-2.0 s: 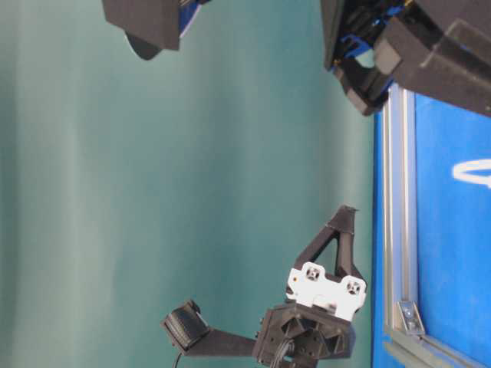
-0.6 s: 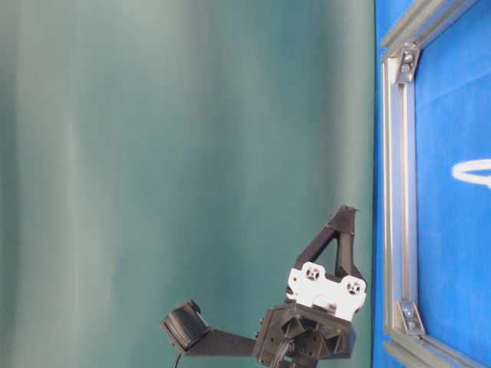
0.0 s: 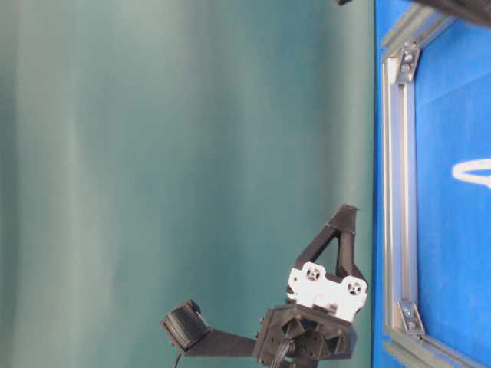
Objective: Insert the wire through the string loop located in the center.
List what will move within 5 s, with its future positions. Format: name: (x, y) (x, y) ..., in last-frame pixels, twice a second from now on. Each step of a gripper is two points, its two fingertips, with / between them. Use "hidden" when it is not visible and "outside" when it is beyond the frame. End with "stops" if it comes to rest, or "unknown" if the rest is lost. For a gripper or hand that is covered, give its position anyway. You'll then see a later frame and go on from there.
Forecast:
black USB cable: hidden hidden hidden (480, 106) (480, 106) (480, 107) (480, 107) (482, 127) (487, 173) stops
left gripper: (349, 205)/(354, 207) (349, 205)/(354, 207) (350, 205)/(354, 207) (350, 205)/(354, 207) (350, 205)/(354, 207) (350, 205)/(354, 207) (350, 205)/(354, 207) (350, 205)/(354, 207) (350, 205)/(355, 206) (361, 204)/(366, 205) (395, 206)/(403, 209)
right gripper: outside outside outside (466, 45)/(476, 38) (466, 46)/(475, 38) (466, 46)/(475, 38) (466, 47)/(475, 39) (471, 93)/(481, 84) (478, 156)/(487, 148) stops

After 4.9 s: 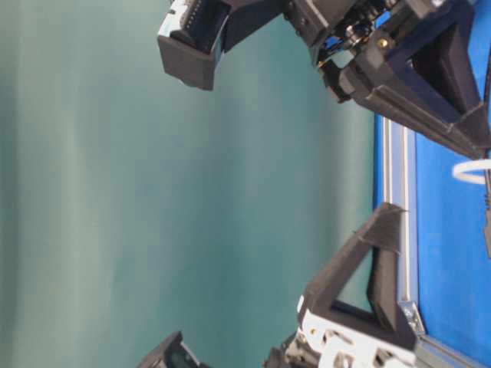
black USB cable: (487, 173) (487, 173) (487, 173) (487, 173) (487, 173) (487, 173) (487, 173) (487, 173) (488, 179) (489, 188) (488, 183)
left gripper: (390, 205)/(397, 208) (413, 211)/(422, 215) (418, 206)/(428, 210) (398, 202)/(435, 204) (413, 203)/(453, 207) (462, 211)/(481, 217) (483, 214)/(489, 222) (482, 213)/(489, 221) (485, 216)/(489, 222) (489, 221)/(489, 224) (489, 219)/(489, 222)
right gripper: (479, 156)/(488, 149) (479, 156)/(488, 149) (479, 156)/(488, 149) (479, 156)/(488, 149) (479, 156)/(488, 149) (479, 156)/(488, 149) (479, 156)/(488, 149) (479, 156)/(488, 149) (481, 156)/(489, 148) (483, 155)/(489, 145) (471, 157)/(489, 139)

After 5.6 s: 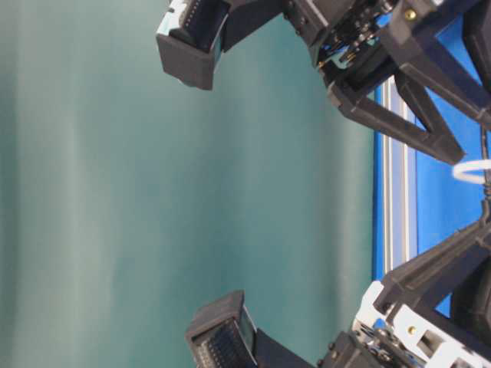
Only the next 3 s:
black USB cable: (486, 178) (485, 226) (483, 273) (482, 321) (481, 324) hidden hidden
right gripper: (458, 159)/(489, 132) (457, 160)/(489, 133) (456, 160)/(489, 134) (456, 160)/(489, 135) (455, 158)/(489, 133) (431, 152)/(470, 127) (391, 145)/(437, 121)

